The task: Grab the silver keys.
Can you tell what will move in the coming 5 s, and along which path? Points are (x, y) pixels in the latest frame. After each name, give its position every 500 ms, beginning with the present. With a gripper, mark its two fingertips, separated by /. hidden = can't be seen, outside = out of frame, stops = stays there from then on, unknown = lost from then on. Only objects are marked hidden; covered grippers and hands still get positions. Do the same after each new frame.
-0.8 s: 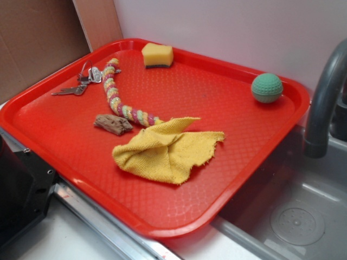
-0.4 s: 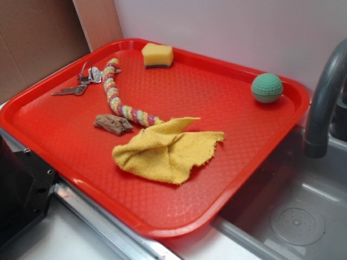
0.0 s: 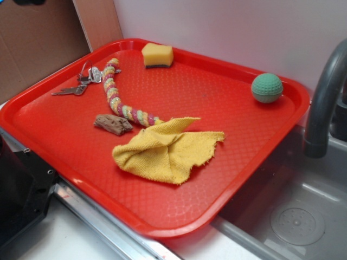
silver keys on a ring: (83, 81) (83, 81) (83, 81) (83, 81) (85, 83) (86, 85) (88, 87) (89, 86) (89, 85) (83, 85) (73, 71)
multicolored twisted rope: (117, 102) (117, 102) (117, 102) (117, 102) (117, 102) (117, 102) (117, 101) (114, 98) (112, 95) (105, 101) (99, 109)
brown piece of wood: (113, 125) (113, 125) (113, 125) (113, 125) (113, 125) (113, 125) (113, 125) (113, 125) (113, 125) (111, 129) (110, 133)
robot's right gripper: (3, 2)/(38, 4) (41, 34)/(76, 37) (51, 41)/(85, 45) (51, 41)/(85, 45) (77, 70)/(108, 76) (89, 80)/(119, 87) (99, 82)/(116, 86) (103, 83)/(111, 86) (101, 81)/(110, 84) (85, 88)/(94, 91) (61, 42)/(70, 42)

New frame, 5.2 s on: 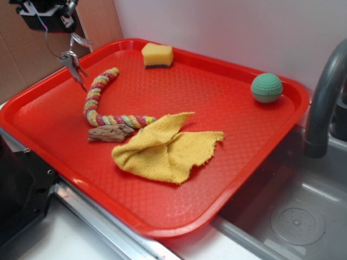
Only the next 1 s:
silver keys on a ring: (69, 57) (70, 59) (92, 44)
robot's right gripper: (58, 32)/(68, 33) (61, 33)/(71, 33) (87, 15)/(96, 16)

